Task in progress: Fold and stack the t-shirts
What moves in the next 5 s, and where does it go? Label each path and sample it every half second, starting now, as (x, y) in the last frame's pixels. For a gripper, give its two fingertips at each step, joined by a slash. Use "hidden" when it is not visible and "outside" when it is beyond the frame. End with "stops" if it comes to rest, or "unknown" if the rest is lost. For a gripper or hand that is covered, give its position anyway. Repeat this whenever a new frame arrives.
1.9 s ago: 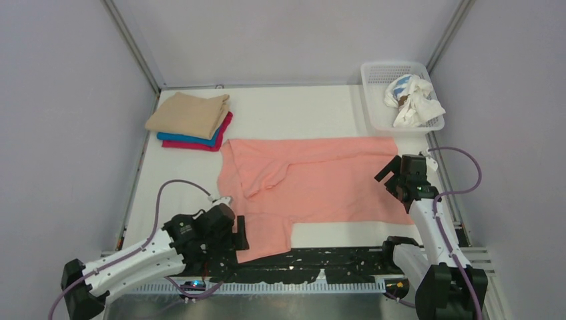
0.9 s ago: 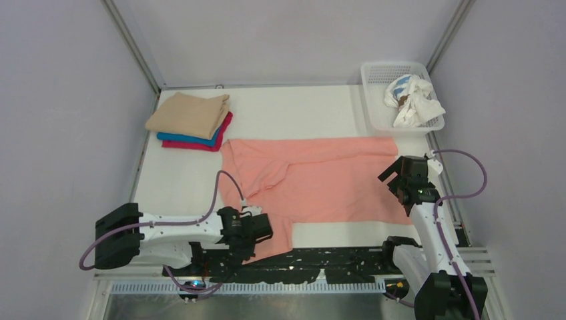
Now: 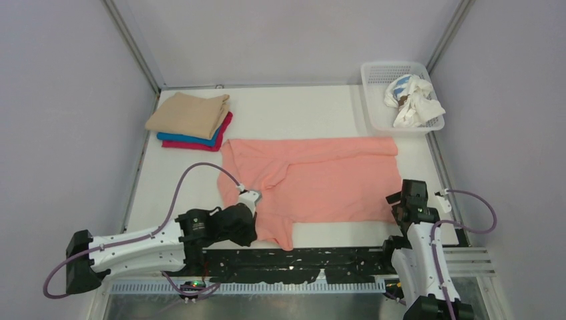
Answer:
salmon pink t-shirt: (308, 183) (308, 183) (308, 183) (309, 181) (308, 174) (308, 169) (309, 166) stops
robot's left gripper: (256, 236)/(256, 236) (255, 231)/(255, 231) (254, 228)/(254, 228) (258, 214)/(258, 214) (256, 192)/(256, 192) (250, 168)/(250, 168) (247, 153)/(247, 153) (249, 144)/(249, 144) (234, 134)/(257, 128) (246, 153)/(267, 145) (260, 160)/(279, 151)
robot's right gripper: (393, 204)/(404, 227) (397, 206)/(405, 230) (399, 212)/(400, 217) (399, 208)/(399, 208) (403, 188)/(403, 188) (401, 170)/(401, 170) (397, 159)/(397, 160) (393, 152)/(393, 153) (391, 141)/(400, 157) (374, 134)/(391, 151) (350, 158)/(369, 170)

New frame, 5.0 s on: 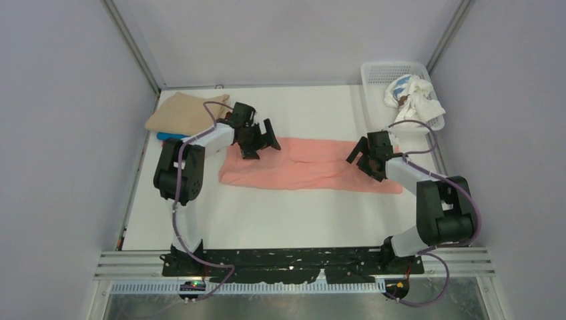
salmon pink t-shirt: (310, 164) (316, 178) (316, 181) (318, 181) (316, 182) (322, 178) (325, 171) (325, 165) stops
robot's left gripper: (262, 157)/(281, 148) (280, 138)/(298, 129) (283, 137)/(301, 129) (227, 149)/(250, 142) (221, 183)/(244, 176) (227, 180)/(249, 174) (231, 175)/(253, 169) (256, 182)/(278, 184) (320, 213)/(340, 231) (322, 227)/(333, 243) (331, 233)/(332, 234)
robot's right gripper: (349, 162)/(369, 174) (322, 207)/(342, 209) (315, 225)/(334, 216) (291, 155)/(311, 142) (270, 156)/(285, 143) (282, 127)/(300, 128) (293, 98)/(307, 109) (294, 107)/(312, 115) (369, 158)/(390, 172) (378, 164)/(399, 178) (380, 179)/(398, 197)

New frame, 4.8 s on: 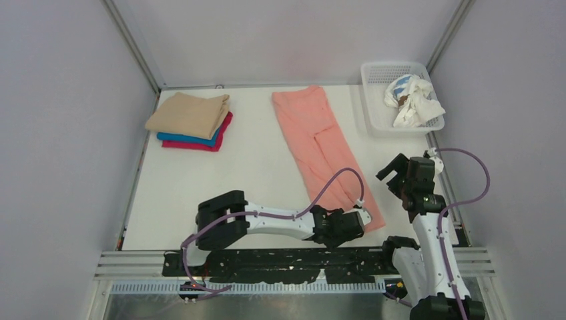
salmon pink t-shirt: (325, 162) (318, 163) (311, 168) (310, 168) (310, 166) (309, 153) (309, 144) (308, 140) stops
robot's left gripper: (329, 231)/(335, 241) (314, 233)/(314, 233) (287, 237)/(287, 237) (288, 239)/(288, 239) (288, 239)/(288, 239) (288, 208)/(288, 208) (286, 166)/(286, 166) (286, 147)/(286, 147) (287, 146)/(287, 146) (279, 140)/(297, 147) (263, 152)/(286, 158)
robot's right gripper: (380, 173)/(399, 189) (367, 199)/(384, 216) (330, 212)/(354, 215) (333, 240)/(351, 243) (338, 242)/(339, 242) (338, 195)/(339, 195) (335, 155)/(335, 156) (332, 139)/(332, 139) (332, 139)/(332, 139) (321, 130)/(337, 136) (326, 149)/(346, 155)

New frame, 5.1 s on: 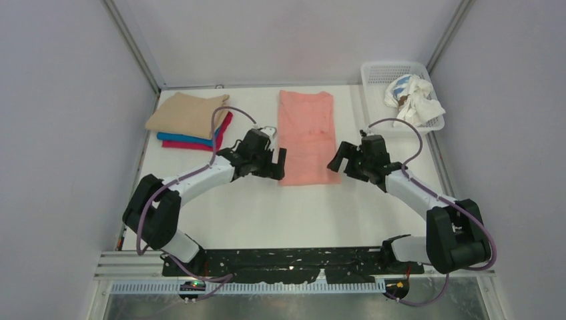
salmon pink t-shirt: (308, 139) (308, 139) (308, 139) (308, 139) (309, 142) (303, 156) (300, 169) (299, 165) (300, 162) stops
robot's left gripper: (262, 169)/(285, 173) (272, 184)/(285, 184) (284, 182)/(284, 182) (284, 182)/(284, 182) (284, 184)/(284, 184) (277, 193)/(277, 193) (264, 198)/(264, 198) (263, 170)/(263, 170) (270, 142)/(270, 142) (275, 133)/(275, 133) (275, 131)/(284, 131)
robot's right gripper: (329, 166)/(348, 172) (330, 179)/(347, 186) (330, 176)/(342, 181) (332, 178)/(338, 180) (337, 184)/(337, 184) (338, 193)/(339, 193) (334, 199)/(334, 199) (328, 173)/(329, 173) (334, 147)/(334, 147) (331, 139)/(331, 139) (330, 134)/(334, 137)

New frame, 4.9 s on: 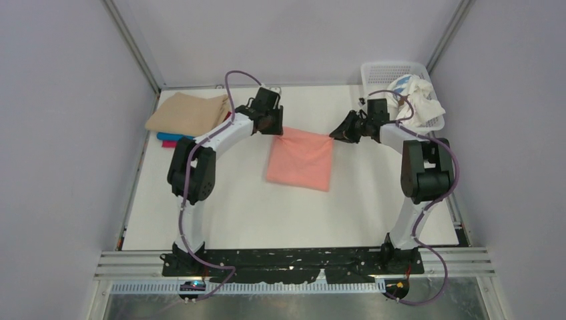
salmon pink t-shirt: (300, 160) (300, 160) (300, 160) (302, 161) (302, 162) (302, 162) (302, 162) (291, 157) (255, 141) (219, 118) (205, 106)
robot's left gripper: (277, 131)/(282, 131) (273, 126)/(295, 124) (286, 134)/(306, 131) (277, 146)/(298, 142) (259, 137)/(282, 134) (256, 159)/(277, 153) (274, 161)/(285, 158) (276, 153)/(276, 153) (240, 120)/(240, 120) (211, 91)/(211, 92) (190, 83)/(190, 83)
robot's right gripper: (331, 135)/(333, 136) (328, 122)/(344, 130) (315, 127)/(327, 139) (312, 126)/(323, 137) (329, 113)/(346, 122) (361, 144)/(381, 155) (368, 152)/(389, 163) (370, 152)/(391, 164) stops

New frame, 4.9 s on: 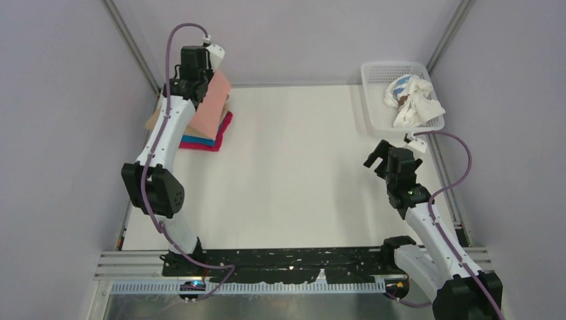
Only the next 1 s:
salmon pink t-shirt: (205, 105) (202, 116) (199, 116)
robot's left gripper: (192, 82)/(192, 82) (179, 94)/(184, 96) (162, 93)/(190, 92)

